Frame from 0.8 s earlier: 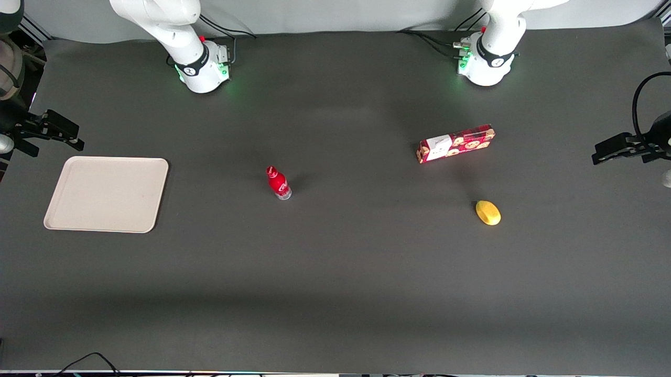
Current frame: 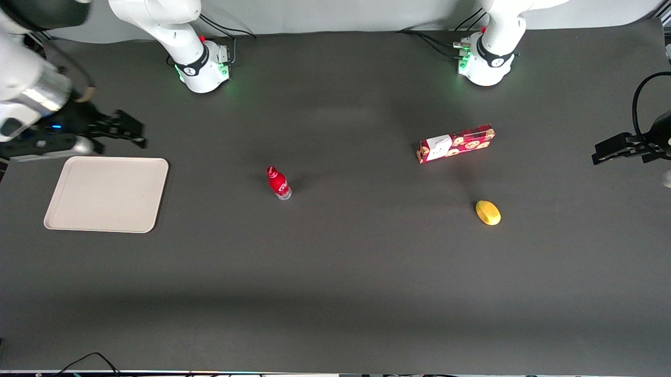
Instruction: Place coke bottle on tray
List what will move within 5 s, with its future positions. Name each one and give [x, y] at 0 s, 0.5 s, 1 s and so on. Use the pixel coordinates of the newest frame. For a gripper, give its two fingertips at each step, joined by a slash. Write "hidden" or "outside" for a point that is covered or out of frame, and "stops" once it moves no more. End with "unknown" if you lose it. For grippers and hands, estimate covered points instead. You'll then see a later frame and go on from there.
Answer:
red coke bottle: [279, 183] [279, 183] [279, 183] [279, 183] [279, 183] [279, 184] [271, 187] [223, 190] [140, 188] [56, 186] [21, 186]
gripper: [104, 150]/[144, 145] [212, 155]/[249, 154] [247, 163]/[280, 162] [252, 164]/[282, 163] [254, 165]/[282, 163] [261, 169]/[278, 168] [261, 173]/[272, 173] [206, 169]/[219, 171] [65, 159]/[81, 160] outside outside

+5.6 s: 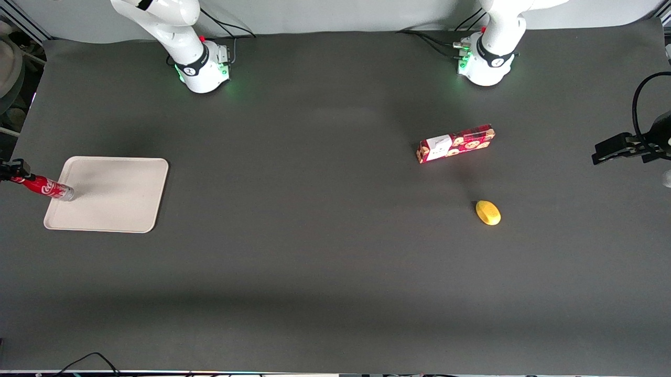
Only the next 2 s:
gripper: [6, 174]/[18, 172] [9, 176]/[22, 174] outside/[17, 182] [27, 196]/[68, 193] [68, 163]/[111, 160]

